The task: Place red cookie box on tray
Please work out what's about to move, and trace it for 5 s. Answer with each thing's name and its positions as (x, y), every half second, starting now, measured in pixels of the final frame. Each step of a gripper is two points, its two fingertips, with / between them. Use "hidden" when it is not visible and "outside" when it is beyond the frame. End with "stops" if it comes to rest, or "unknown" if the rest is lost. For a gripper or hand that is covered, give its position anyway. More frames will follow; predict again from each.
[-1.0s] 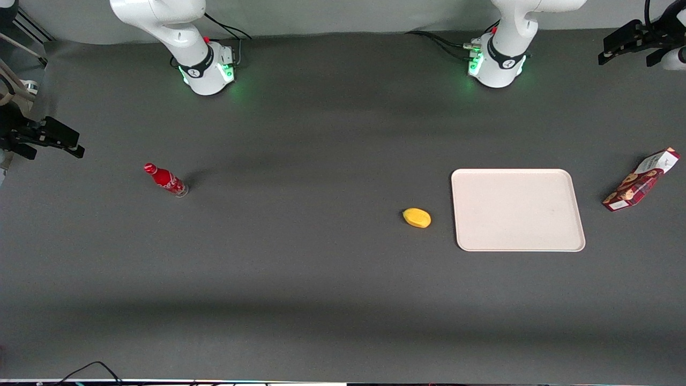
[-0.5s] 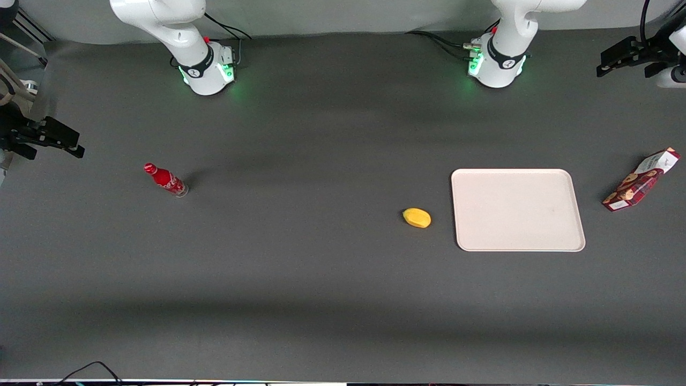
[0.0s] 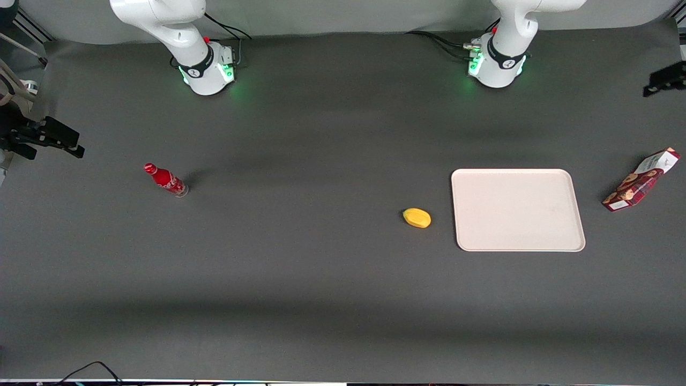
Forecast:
red cookie box: (641, 180) (641, 180) (641, 180) (641, 180) (641, 180) (663, 178) (669, 159) (656, 151) (602, 178) (578, 188) (572, 189)
right gripper: (644, 96)/(643, 89) outside (667, 164)/(658, 158) (652, 175)/(638, 166) (649, 182)/(637, 174) (672, 184)/(660, 176) outside outside (585, 194)/(579, 189) (594, 177)/(589, 171) (607, 149)/(605, 143)

